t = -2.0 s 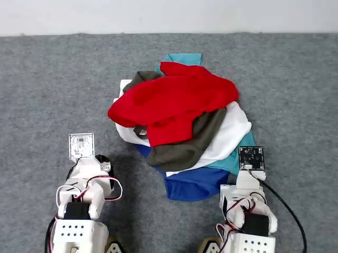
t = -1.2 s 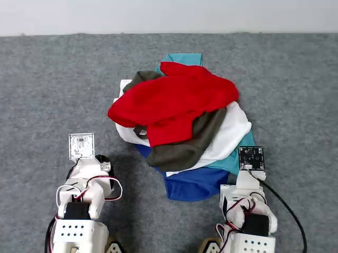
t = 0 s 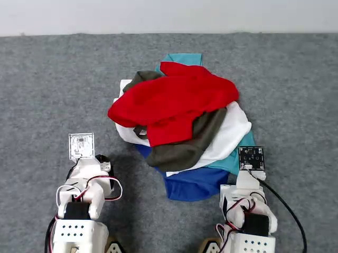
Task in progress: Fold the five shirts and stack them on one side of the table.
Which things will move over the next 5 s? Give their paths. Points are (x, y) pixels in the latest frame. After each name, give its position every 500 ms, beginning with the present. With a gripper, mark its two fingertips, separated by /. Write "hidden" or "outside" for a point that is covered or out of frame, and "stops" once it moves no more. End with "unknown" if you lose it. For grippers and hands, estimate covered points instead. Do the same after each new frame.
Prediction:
red shirt: (175, 100) (175, 100) (175, 100) (175, 100) (175, 100) (174, 99) (167, 84) (152, 81) (146, 82) stops
dark olive shirt: (175, 125) (175, 125) (175, 125) (175, 125) (175, 125) (174, 122) (158, 101) (81, 103) (37, 130) (40, 139) (55, 145)
white shirt: (186, 128) (186, 128) (186, 128) (186, 128) (186, 128) (185, 126) (173, 123) (100, 136) (63, 168) stops
left gripper: (97, 166)/(103, 164) (100, 166)/(106, 164) (105, 143)/(111, 145) (126, 137)/(134, 142) (160, 141)/(172, 154) (169, 145)/(175, 151) (143, 117)/(147, 121) (60, 109)/(64, 112) (7, 130)/(12, 132) (12, 133)/(33, 138) (69, 142)/(89, 151)

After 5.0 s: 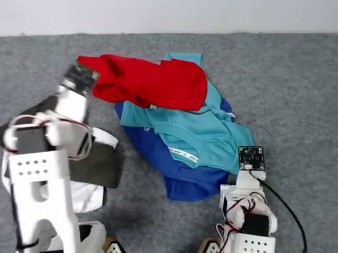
red shirt: (146, 82) (146, 82) (146, 82) (146, 82) (146, 82) (146, 82) (146, 82) (146, 83) (136, 69) (127, 56) (53, 51)
dark olive shirt: (55, 145) (55, 145) (45, 144) (38, 145) stops
white shirt: (60, 168) (60, 168) (51, 165) (49, 168) stops
teal shirt: (189, 119) (189, 119) (189, 119) (189, 119) (189, 119) (189, 119) (189, 119) (189, 119) (161, 97) (134, 75) (57, 75)
left gripper: (69, 142)/(89, 151) (68, 153)/(82, 162) (32, 153)/(39, 155) (18, 139)/(34, 147) (70, 116)/(86, 126) (125, 109)/(141, 121) (151, 110)/(162, 120) (176, 110)/(184, 119) (147, 78)/(154, 84) (119, 46)/(124, 49) (36, 44)/(42, 45)

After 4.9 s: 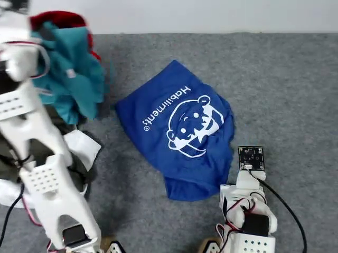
red shirt: (61, 47) (19, 66) (24, 86) stops
teal shirt: (65, 72) (24, 89) (31, 109) stops
left gripper: (36, 44)/(42, 45) outside outside outside outside (38, 116)/(54, 120) (40, 125)/(55, 128) (42, 133)/(57, 136) (44, 141)/(59, 144) (46, 142)/(61, 145) (52, 145)/(67, 148)
right gripper: (238, 180)/(232, 179) (238, 180)/(232, 179) (238, 180)/(232, 179) (238, 180)/(232, 179) (238, 180)/(232, 179) (238, 180)/(232, 179) (234, 175)/(228, 174) (230, 170)/(223, 170) (226, 165)/(219, 165) (221, 153)/(212, 157) (208, 167)/(195, 174)

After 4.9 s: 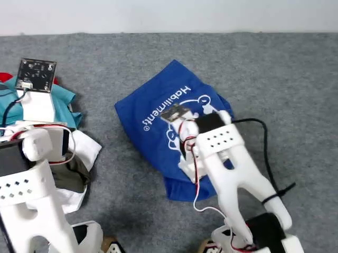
right gripper: (208, 167)/(193, 175) (209, 167)/(201, 172) (213, 155)/(207, 160) (218, 144)/(212, 148) (214, 144)/(209, 147) (198, 160)/(192, 164) (185, 175)/(179, 179) (188, 180)/(179, 186) (192, 180)/(185, 185) (197, 178)/(191, 182) (201, 177)/(196, 180)

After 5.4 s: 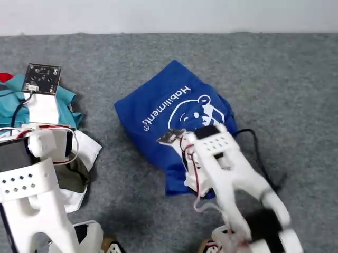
blue shirt with white logo: (182, 129) (190, 121) (209, 126) (211, 128) (210, 128) (211, 129) (212, 131) (212, 135) (212, 141) stops
left gripper: (56, 147)/(70, 150) (59, 147)/(73, 150) (101, 144)/(116, 153) (131, 147)/(144, 160) (152, 143)/(161, 153) (153, 137)/(158, 143) (143, 127)/(147, 132) (135, 127)/(141, 136) (137, 139)/(148, 156) (155, 145)/(163, 157) (168, 130)/(172, 135)
right gripper: (203, 181)/(198, 184) (242, 169)/(238, 172) (294, 161)/(290, 165) (296, 164)/(292, 168) (295, 165)/(291, 169) (298, 160)/(295, 164) (305, 151)/(302, 155) (308, 147)/(305, 151) (305, 149)/(302, 154) stops

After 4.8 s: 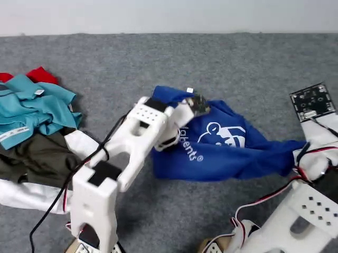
left gripper: (166, 142)/(170, 147) (170, 113)/(174, 116) (171, 110)/(175, 114) (169, 125)/(176, 143) (175, 133)/(180, 151) (186, 116)/(190, 120) (183, 110)/(187, 114) (178, 114)/(183, 123) (177, 126)/(182, 146) (181, 129)/(186, 149) (186, 131)/(189, 150)
right gripper: (304, 151)/(301, 155) (304, 151)/(301, 155) (313, 150)/(309, 154) (310, 154)/(306, 159) (308, 157)/(304, 161) (308, 157)/(304, 161) (308, 158)/(304, 162) (306, 160)/(302, 164) stops

